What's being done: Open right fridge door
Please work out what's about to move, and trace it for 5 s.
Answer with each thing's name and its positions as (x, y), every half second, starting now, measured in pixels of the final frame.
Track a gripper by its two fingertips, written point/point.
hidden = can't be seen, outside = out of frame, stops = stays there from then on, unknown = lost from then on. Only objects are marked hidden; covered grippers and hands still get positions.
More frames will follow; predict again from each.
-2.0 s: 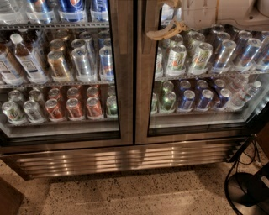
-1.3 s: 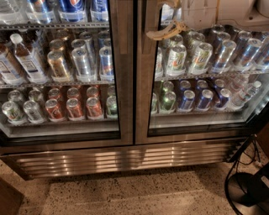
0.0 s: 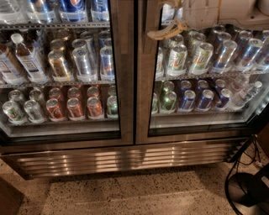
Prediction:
robot gripper: (148, 34)/(158, 8) (149, 34)/(158, 8) (150, 35)/(159, 8) (152, 36)/(161, 9) (158, 40)/(166, 13) (158, 39)/(166, 12) (158, 39)/(166, 12) (158, 39)/(165, 12) (158, 39)/(165, 12) (161, 42)/(168, 14) (163, 45)/(171, 16)

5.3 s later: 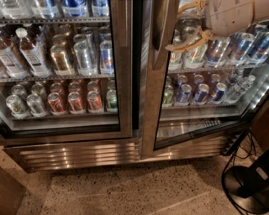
steel-framed glass fridge door: (203, 72) (203, 73) (204, 73) (204, 73) (205, 74) (205, 75) (206, 76) (207, 77) stops
robot gripper: (166, 47)/(174, 18) (167, 48)/(176, 19) (168, 49)/(177, 20) (170, 51)/(180, 21) (175, 54)/(185, 22) (178, 55)/(188, 24) (181, 57)/(192, 26) (185, 63)/(197, 31) (199, 69)/(201, 33) outside outside

